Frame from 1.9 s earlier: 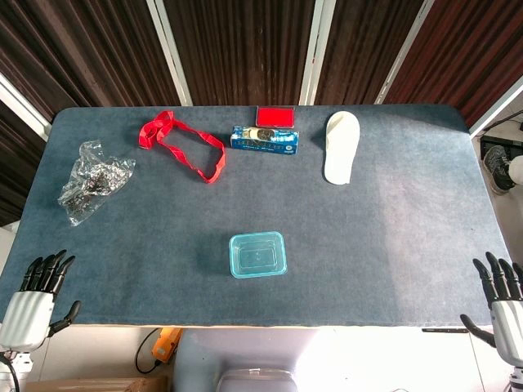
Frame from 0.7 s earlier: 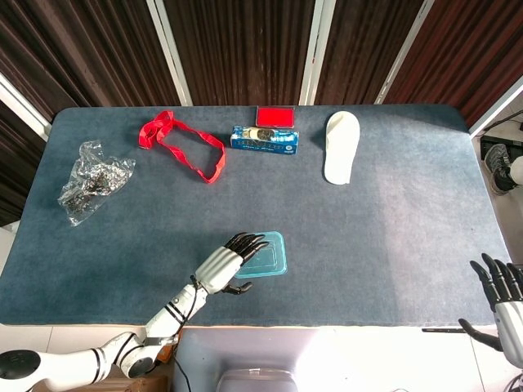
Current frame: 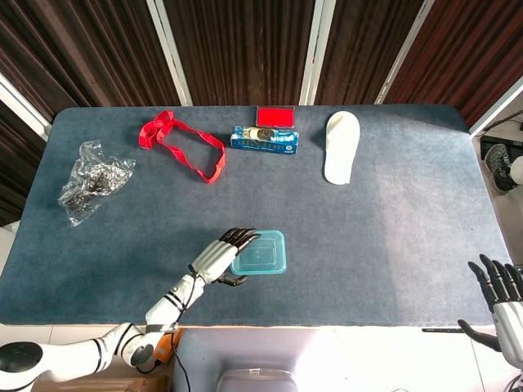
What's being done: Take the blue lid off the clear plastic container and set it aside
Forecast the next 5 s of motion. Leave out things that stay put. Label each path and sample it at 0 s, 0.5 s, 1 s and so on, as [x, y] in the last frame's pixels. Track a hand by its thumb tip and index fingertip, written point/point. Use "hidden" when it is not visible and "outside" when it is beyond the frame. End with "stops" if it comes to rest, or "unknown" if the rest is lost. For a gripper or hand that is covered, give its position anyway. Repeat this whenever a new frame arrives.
blue plastic lid: [257, 252] [260, 253] [267, 260] stops
clear plastic container: [257, 253] [260, 254] [267, 260] stops
right robot hand: [459, 321]/[469, 263] [445, 318]/[451, 262] [385, 290]/[376, 253] [335, 280]/[326, 255] [302, 283]/[295, 261] [291, 283]/[287, 266] [287, 283]/[283, 267] [287, 283]/[284, 267] [288, 282]/[285, 266] [288, 280]/[285, 264] [288, 278]/[284, 261]

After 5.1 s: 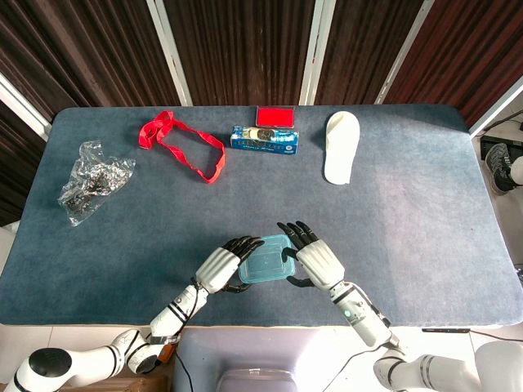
blue plastic lid: [266, 259] [266, 256] [266, 255] [266, 253] [266, 251] [266, 249] [264, 249] [266, 240] [291, 221] [344, 208] [355, 229]
clear plastic container: [266, 260] [267, 257] [267, 256] [267, 254] [266, 253] [267, 252] [269, 259] [273, 272] stops
left robot hand: [250, 284]/[264, 242] [247, 283]/[262, 243] [246, 282]/[261, 243] [245, 281]/[260, 243] [243, 281]/[259, 243] [242, 281]/[257, 243] [240, 280]/[256, 242] [237, 274]/[252, 236] [219, 265]/[231, 226] [169, 253]/[175, 211] [127, 253]/[123, 210]
right robot hand: [288, 278]/[284, 261] [285, 270]/[280, 254] [285, 267]/[279, 253] [286, 264]/[275, 248] [285, 256]/[275, 241] [285, 251]/[275, 236] [285, 250]/[275, 237] [288, 243]/[280, 230] [310, 226]/[303, 212] [363, 213]/[355, 200] [372, 237]/[363, 218]

